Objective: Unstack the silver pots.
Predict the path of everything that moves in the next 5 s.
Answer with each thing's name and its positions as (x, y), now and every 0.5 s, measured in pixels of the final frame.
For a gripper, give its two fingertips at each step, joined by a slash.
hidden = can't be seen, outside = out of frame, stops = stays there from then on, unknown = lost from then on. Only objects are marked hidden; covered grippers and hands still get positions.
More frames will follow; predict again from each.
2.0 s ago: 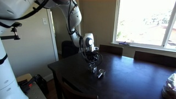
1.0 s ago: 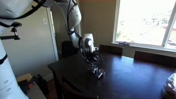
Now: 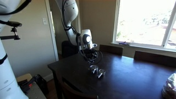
gripper: (93, 64)/(89, 64) (92, 65)/(89, 65) (92, 65)/(91, 65) (92, 66)/(91, 66) (92, 66)/(92, 66) (93, 67)/(91, 67) (93, 68)/(91, 68) (93, 69)/(91, 69) (92, 69)/(92, 69) (93, 67)/(92, 67) (93, 65)/(92, 65)

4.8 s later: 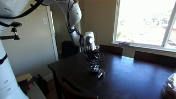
large silver pot: (94, 69) (94, 69) (95, 68) (96, 66) (97, 65) (97, 66) stops
medium silver pot: (95, 67) (95, 65) (96, 63) (96, 61) (98, 59) (99, 58) (97, 58) (90, 61) (88, 64) (89, 65) (91, 64)
gripper: (93, 66)/(92, 66) (92, 65)/(92, 65) (93, 64)/(92, 64) (94, 61)/(94, 61) (96, 58)/(95, 58) (97, 56)/(97, 56) (95, 57)/(95, 57) (87, 61)/(87, 61) (84, 64)/(84, 64) (87, 66)/(87, 66) (89, 64)/(88, 64)

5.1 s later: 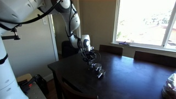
gripper: (89, 64)/(89, 64) (89, 65)/(89, 65) (90, 65)/(88, 66) (92, 64)/(87, 64) (93, 61)/(86, 62) (96, 60)/(89, 61) (99, 64)/(92, 65) (100, 68)/(92, 67) (100, 71)/(93, 69) (102, 73)/(94, 71) (102, 75)/(96, 74)

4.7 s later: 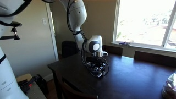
smallest silver pot: (101, 73) (101, 73) (101, 73) (101, 73) (101, 73) (102, 72) (103, 72) (104, 71) (105, 68) (105, 63) (105, 60)
gripper: (102, 74)/(95, 72) (101, 75)/(97, 74) (102, 75)/(96, 74) (103, 75)/(95, 73) (102, 76)/(96, 74) (101, 75)/(99, 74) (102, 74)/(100, 74) (105, 73)/(102, 73) (104, 69)/(102, 69) (105, 65)/(102, 65) (105, 62)/(102, 62)

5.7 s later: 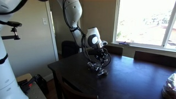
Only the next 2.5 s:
smallest silver pot: (105, 60) (109, 65) (110, 71) (110, 76) stops
gripper: (104, 63)/(102, 63) (108, 67)/(105, 67) (110, 75)/(108, 74) (111, 79)/(108, 78) (113, 79)/(108, 77) (114, 77)/(106, 74)

